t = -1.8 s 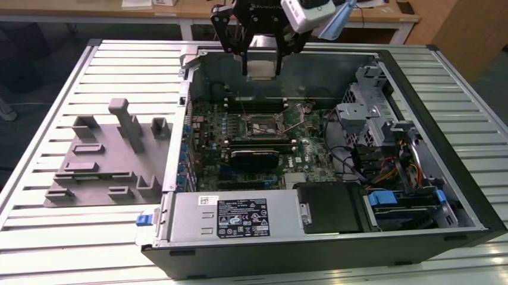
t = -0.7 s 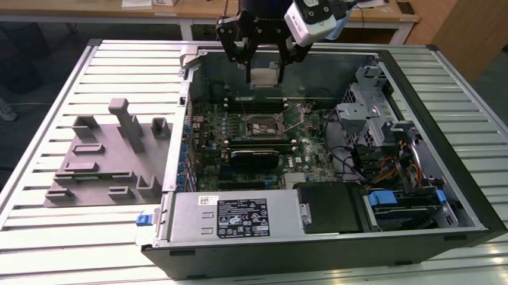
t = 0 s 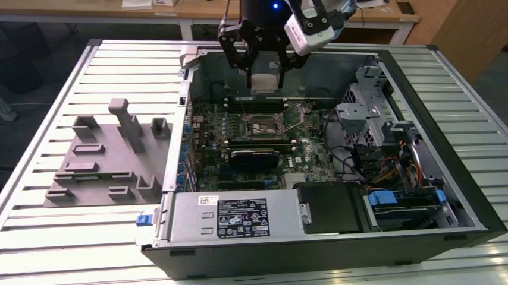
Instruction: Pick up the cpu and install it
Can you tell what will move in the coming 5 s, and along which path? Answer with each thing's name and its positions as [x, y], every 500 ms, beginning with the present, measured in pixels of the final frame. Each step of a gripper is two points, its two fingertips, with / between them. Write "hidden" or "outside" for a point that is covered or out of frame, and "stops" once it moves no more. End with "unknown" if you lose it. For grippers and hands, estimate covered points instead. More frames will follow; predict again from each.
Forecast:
silver square CPU: [264, 82] [264, 86] [264, 89] [264, 92] [264, 95] [264, 97] [264, 98] [264, 100] [264, 101] stops
gripper: [277, 85]/[251, 85] [277, 88]/[251, 88] [277, 91]/[251, 91] [276, 94]/[251, 94] [276, 96]/[251, 96] [276, 98]/[251, 98] [276, 100]/[252, 100] [275, 101]/[252, 102] [275, 103]/[252, 103] stops

